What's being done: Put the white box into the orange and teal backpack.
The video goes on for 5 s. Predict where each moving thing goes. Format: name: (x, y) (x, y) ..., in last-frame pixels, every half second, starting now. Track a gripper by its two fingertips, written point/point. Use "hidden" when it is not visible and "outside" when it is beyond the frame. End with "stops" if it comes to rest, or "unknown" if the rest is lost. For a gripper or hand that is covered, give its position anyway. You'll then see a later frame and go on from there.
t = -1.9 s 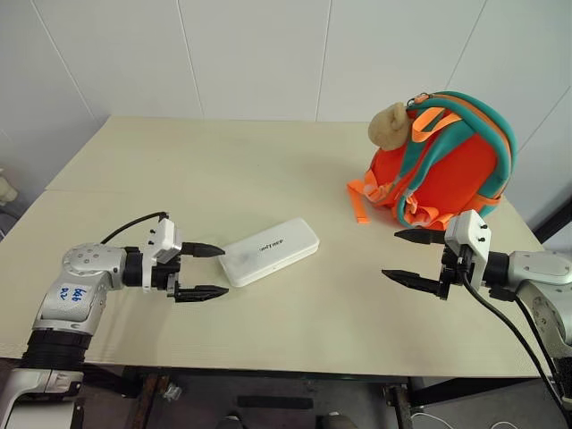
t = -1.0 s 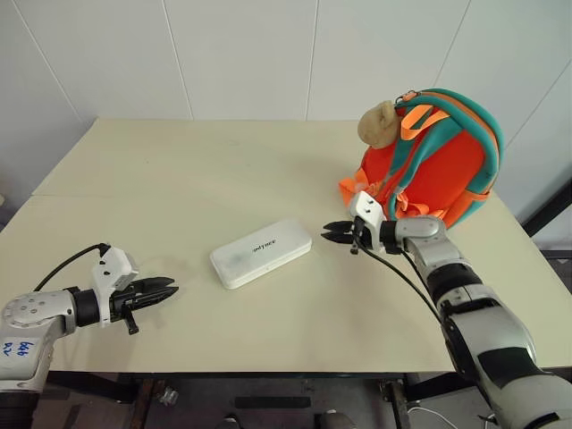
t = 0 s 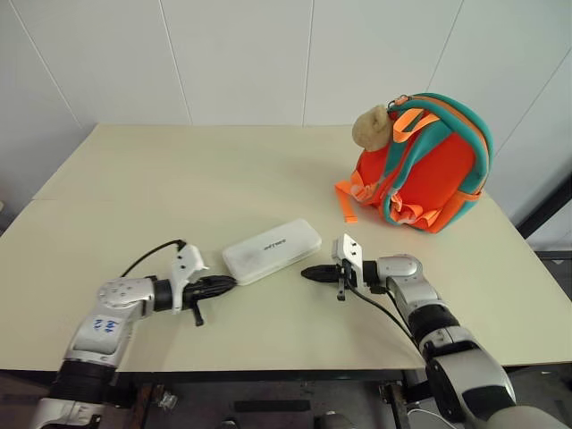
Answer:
white box: (272, 251) (274, 252) (275, 252) (273, 254) (282, 278) (302, 283) (298, 286) (304, 292) stops
orange and teal backpack: (424, 164) (426, 163) (427, 163) (422, 162) (433, 164) (433, 164) (433, 164) (436, 164) (435, 164) (434, 164) (439, 166)
beige plush zipper charm: (372, 129) (373, 128) (374, 128) (369, 127) (380, 129) (380, 129) (380, 129) (383, 129) (382, 129) (382, 129) (387, 129)
left gripper: (236, 280)/(237, 283) (227, 276)/(228, 279) (225, 271)/(227, 274) (225, 267)/(226, 271) (229, 272)/(230, 276) (247, 284)/(248, 288) (233, 265)/(243, 282) (223, 276)/(236, 301) (246, 288)/(242, 295) (261, 288)/(249, 297) (275, 284)/(261, 299)
right gripper: (301, 271)/(301, 274) (315, 243)/(315, 246) (322, 222)/(322, 225) (317, 232)/(317, 236) (336, 277)/(336, 282) (354, 273)/(355, 279) (356, 274)/(352, 290) (378, 258)/(369, 284) (375, 277)/(368, 306) (361, 281)/(354, 310) (356, 279)/(345, 310)

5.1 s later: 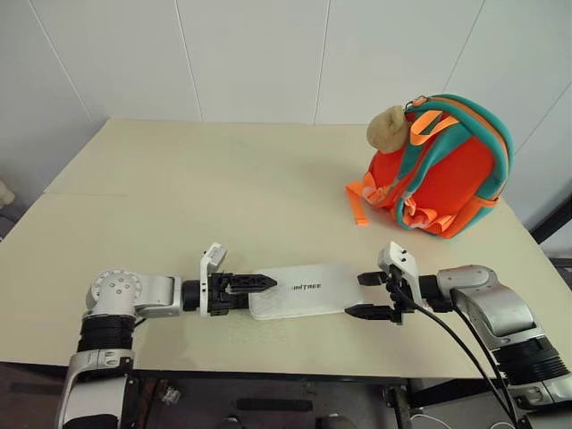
white box: (306, 291) (300, 283) (296, 273) (266, 264) (257, 268) (258, 269) (259, 266) (243, 260) (222, 234) (205, 198) hidden
orange and teal backpack: (441, 166) (442, 166) (442, 166) (443, 163) (443, 161) (440, 163) (437, 161) (422, 158) (386, 179) (353, 215) (346, 223)
beige plush zipper charm: (388, 130) (390, 130) (390, 130) (392, 125) (393, 123) (388, 126) (385, 126) (366, 123) (332, 154) (300, 207) (288, 218)
left gripper: (278, 283)/(264, 299) (282, 279)/(269, 292) (282, 275)/(270, 284) (253, 270)/(245, 277) (244, 278)/(237, 284) (245, 278)/(238, 285) (246, 276)/(239, 283) (232, 270)/(227, 277) (211, 251)/(206, 259) (191, 226)/(185, 237) (218, 216)/(213, 228)
right gripper: (356, 279)/(344, 310) (355, 276)/(344, 306) (357, 272)/(346, 301) (410, 189)/(383, 206) (406, 163)/(375, 179) (429, 180)/(395, 195) (413, 157)/(380, 174) (380, 149)/(352, 159) (343, 187)/(333, 189) (339, 252)/(330, 257) (334, 266)/(324, 272)

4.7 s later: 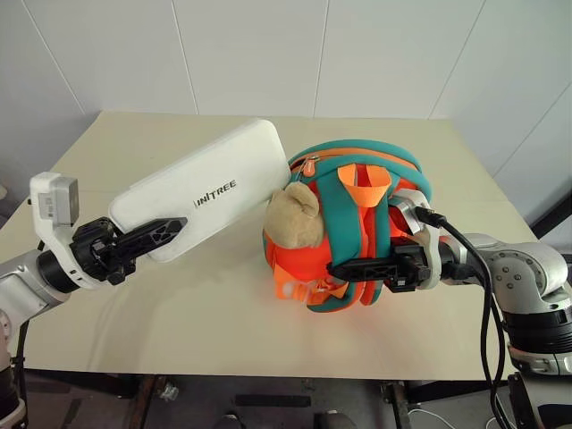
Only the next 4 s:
orange and teal backpack: (346, 222) (346, 224) (347, 226) (340, 224) (332, 223) (335, 222) (335, 222) (335, 224) (337, 229)
beige plush zipper charm: (293, 217) (285, 219) (276, 220) (259, 213) (245, 204) (252, 192) (253, 196) (252, 218) (246, 262)
left gripper: (188, 219)/(181, 231) (239, 213)/(234, 226) (290, 208)/(287, 220) (298, 196)/(298, 229) (260, 191)/(266, 229) (233, 182)/(248, 223) (246, 182)/(260, 215) (247, 208)/(254, 229) (240, 250)/(245, 269)
right gripper: (337, 265)/(327, 270) (332, 268)/(322, 273) (327, 270)/(317, 276) (323, 271)/(314, 276) (322, 271)/(313, 276) (323, 269)/(314, 273) (324, 269)/(315, 274) (323, 271)/(314, 276) (322, 274)/(313, 279)

